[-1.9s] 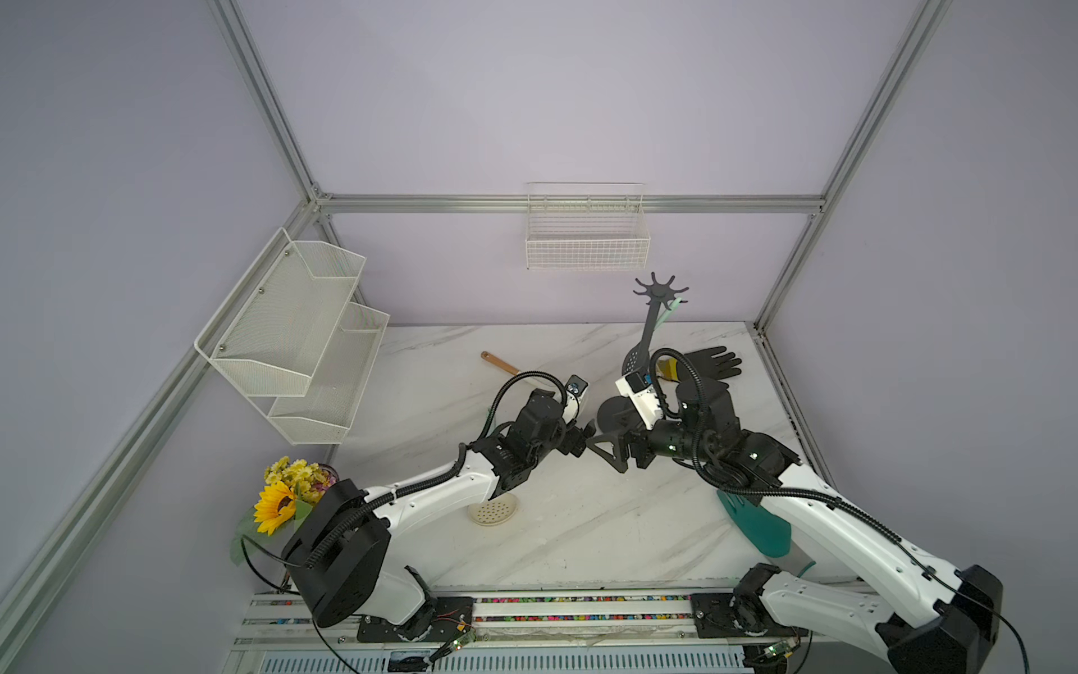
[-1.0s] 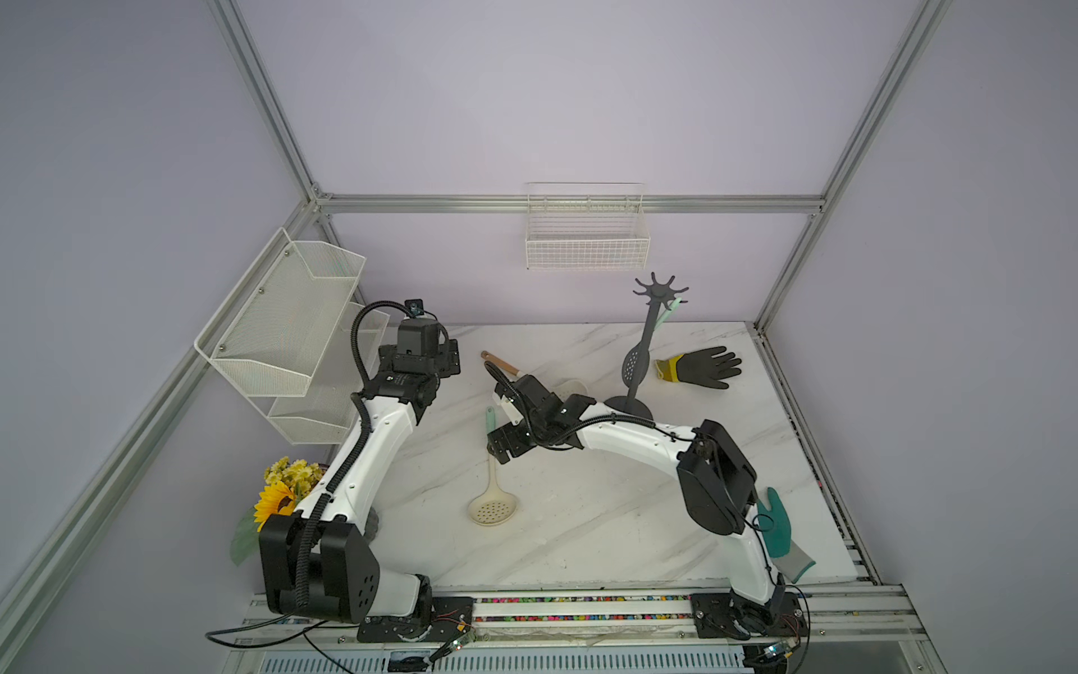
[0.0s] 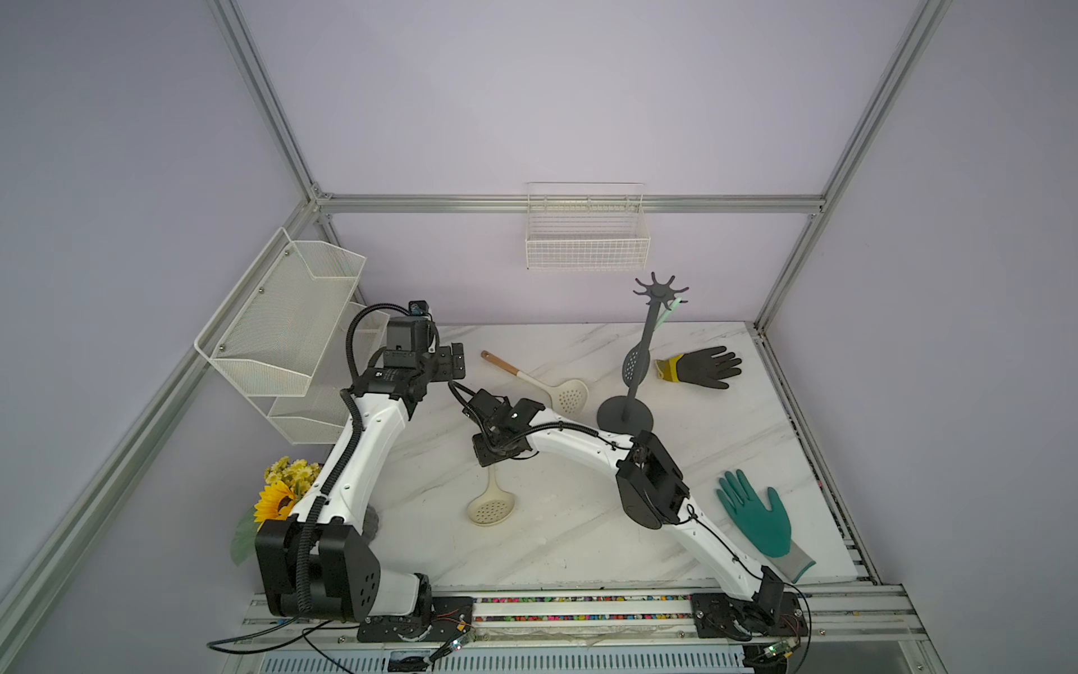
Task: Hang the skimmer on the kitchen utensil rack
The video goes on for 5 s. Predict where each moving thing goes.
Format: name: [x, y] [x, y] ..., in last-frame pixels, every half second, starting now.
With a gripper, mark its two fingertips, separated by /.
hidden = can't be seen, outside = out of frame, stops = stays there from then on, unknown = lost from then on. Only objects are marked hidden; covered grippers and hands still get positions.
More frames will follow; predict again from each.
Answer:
cream skimmer with mint handle: [490, 475] [502, 470] [517, 467] [540, 441] [583, 421] [627, 402] [633, 397] [633, 401] [630, 401] [628, 398] [627, 387]
left gripper: [461, 344]/[463, 376] [460, 344]/[462, 378] [463, 349]/[464, 382] [475, 353]/[476, 385] [488, 352]/[488, 384] [501, 351]/[500, 383] stops
right gripper: [482, 455]/[494, 463] [489, 458]/[497, 461] [505, 453]/[512, 455] [536, 431]/[542, 434] [582, 403]/[587, 408] [629, 376]/[632, 383] [636, 370]/[639, 377] [637, 371]/[640, 377] [633, 372]/[637, 379] [633, 371]/[637, 377] [633, 361]/[637, 368]

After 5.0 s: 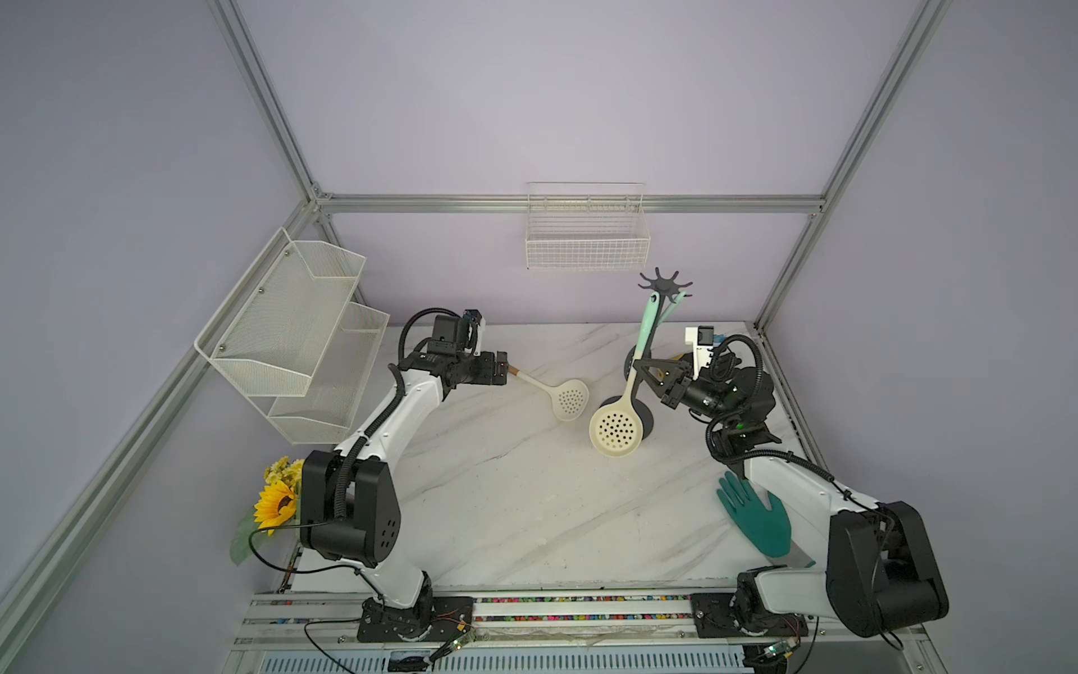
left gripper: [505, 352]/[505, 384] [505, 352]/[505, 384] [507, 352]/[507, 384] [511, 354]/[509, 386] [548, 378]/[537, 405] [582, 418]/[566, 438] [613, 431]/[600, 453] [620, 430]/[606, 452] [626, 425]/[612, 446] [628, 431]/[614, 453] [615, 445]/[599, 471]
right gripper: [633, 361]/[637, 367] [635, 358]/[639, 365] [636, 367]/[645, 383] [656, 384]/[669, 419] [662, 395]/[670, 429] [666, 387]/[673, 421] [669, 387]/[676, 422] [672, 389]/[679, 425] [676, 389]/[685, 426] [677, 391]/[684, 428] [665, 410]/[670, 437]

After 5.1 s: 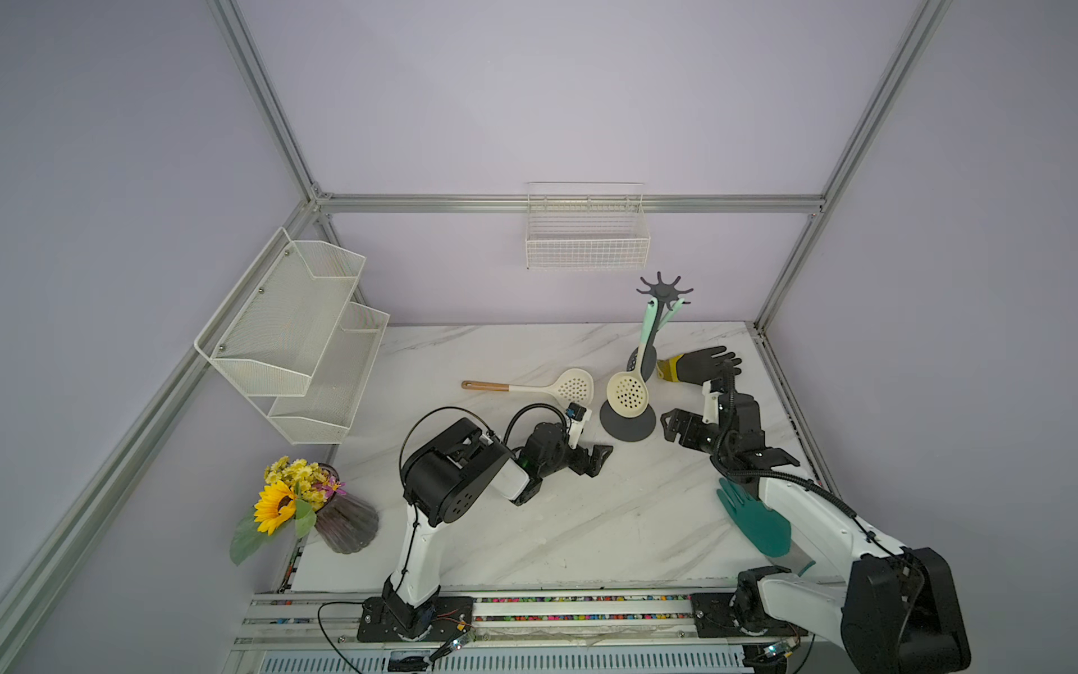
left gripper: [611, 448]/[595, 475] [574, 435]/[564, 468] [543, 410]/[539, 444] [533, 407]/[531, 441] [533, 408]/[532, 442] [533, 393]/[535, 420] [524, 376]/[520, 399] [517, 389]/[489, 420] [497, 393]/[468, 427] [476, 388]/[446, 425] [474, 385]/[440, 429]
right gripper: [662, 415]/[667, 440] [648, 437]/[654, 458] [632, 427]/[627, 449] [636, 419]/[630, 441] [647, 406]/[641, 427] [650, 397]/[646, 419] [648, 402]/[647, 426] [627, 419]/[631, 445] [547, 446]/[566, 472] [515, 424]/[538, 439] [511, 411]/[535, 422]

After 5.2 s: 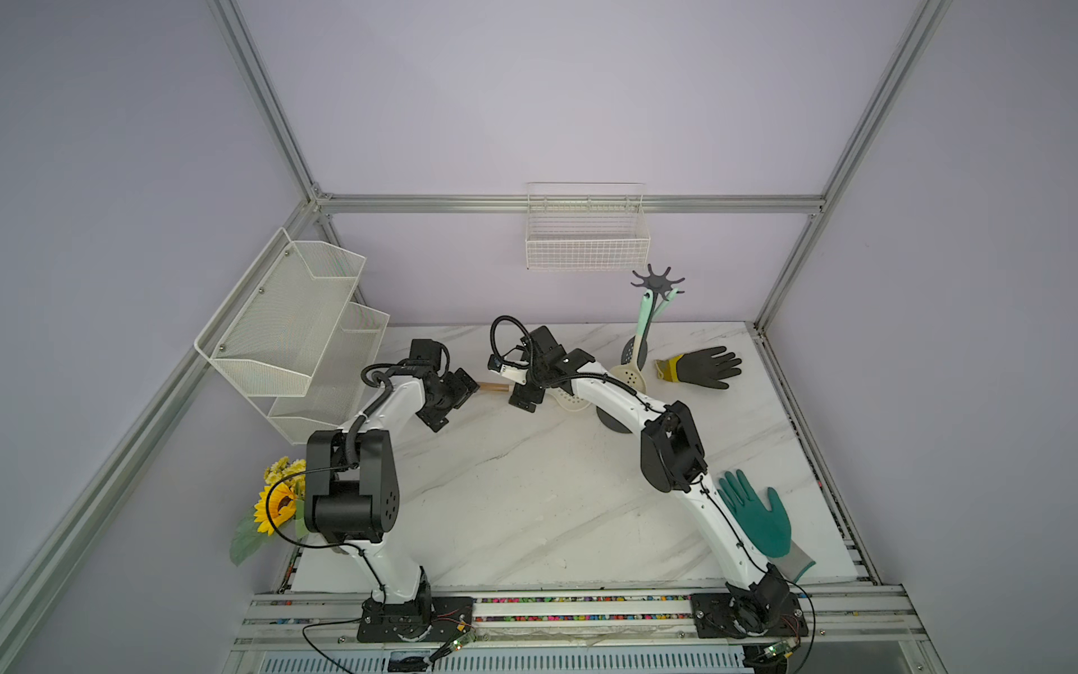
cream skimmer with wooden handle: [537, 389] [537, 389] [537, 389] [537, 391] [538, 395] [537, 423] [535, 438] stops
left gripper: [475, 384]/[438, 430] [469, 381]/[430, 427] [463, 381]/[423, 428] [461, 382]/[421, 430] [460, 383]/[420, 432] [463, 389]/[422, 437] [460, 389]/[420, 437] [456, 387]/[417, 436] [453, 388]/[413, 438] stops
right gripper: [510, 403]/[534, 413] [516, 407]/[540, 416] [517, 406]/[541, 415] [528, 400]/[542, 408] [538, 396]/[542, 404] [533, 420]/[535, 427] [530, 436]/[531, 443] [530, 438]/[530, 445] [522, 442]/[523, 451] stops

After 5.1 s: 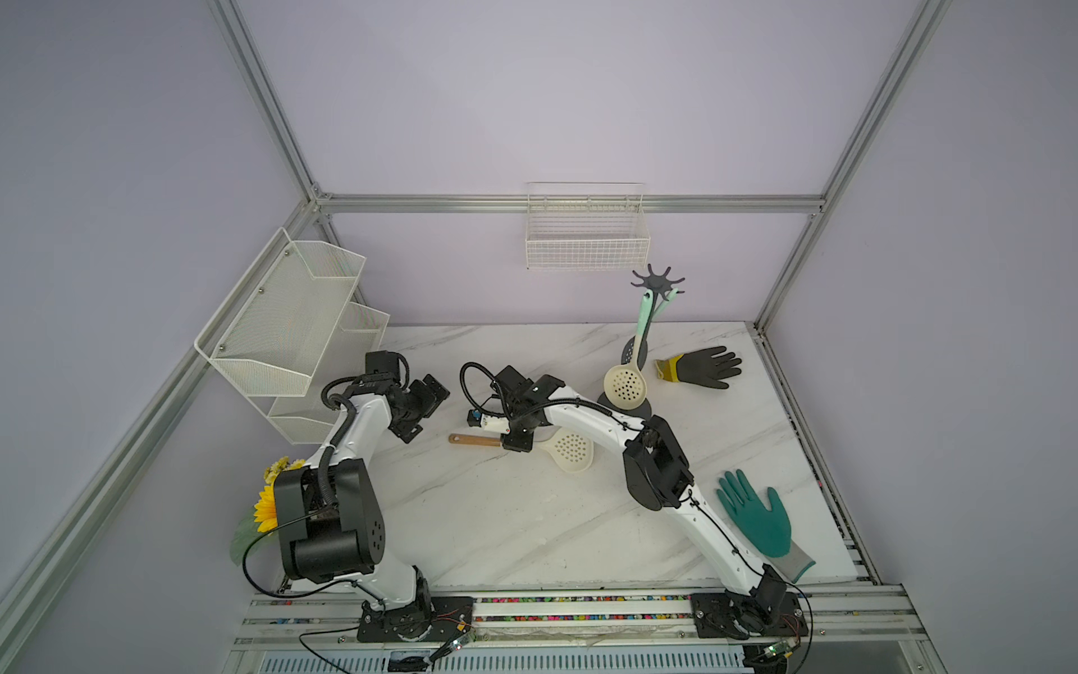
cream skimmer with wooden handle: [531, 445] [532, 443] [556, 438] [568, 421] [603, 384] [652, 383] [647, 388] [646, 390] [643, 385] stops
left gripper: [448, 391]/[408, 441] [448, 391]/[408, 441] [450, 386]/[409, 436] [458, 384]/[416, 433] [487, 372]/[445, 415] [499, 369]/[455, 409] stops
right gripper: [514, 441]/[515, 450] [517, 438]/[519, 447] [541, 431]/[542, 438] [559, 415]/[564, 423] [593, 364]/[596, 372] [654, 359]/[656, 368] [650, 362]/[652, 369] stops

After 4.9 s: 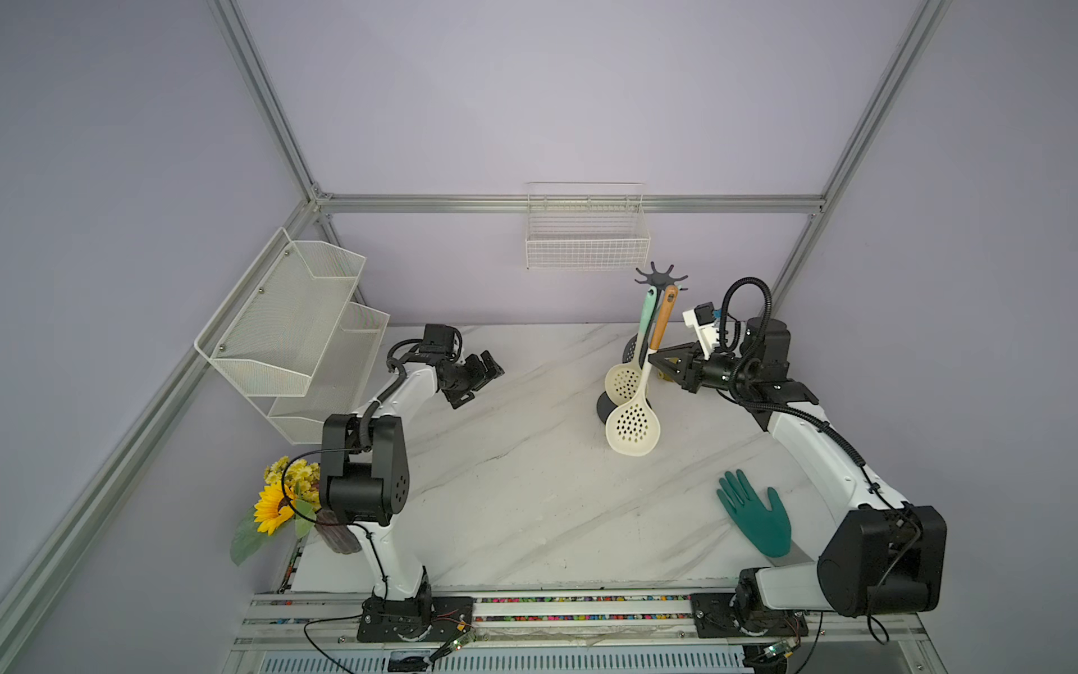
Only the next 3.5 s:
left gripper: [502, 369]/[456, 408] [502, 369]/[456, 408] [502, 369]/[456, 408] [499, 371]/[452, 406] [469, 396]/[467, 428] [468, 412]/[468, 446] stops
right gripper: [649, 354]/[650, 361] [650, 354]/[651, 361] [649, 352]/[656, 371] [652, 382]/[679, 415] [686, 416]/[695, 454] [692, 408]/[690, 439] stops

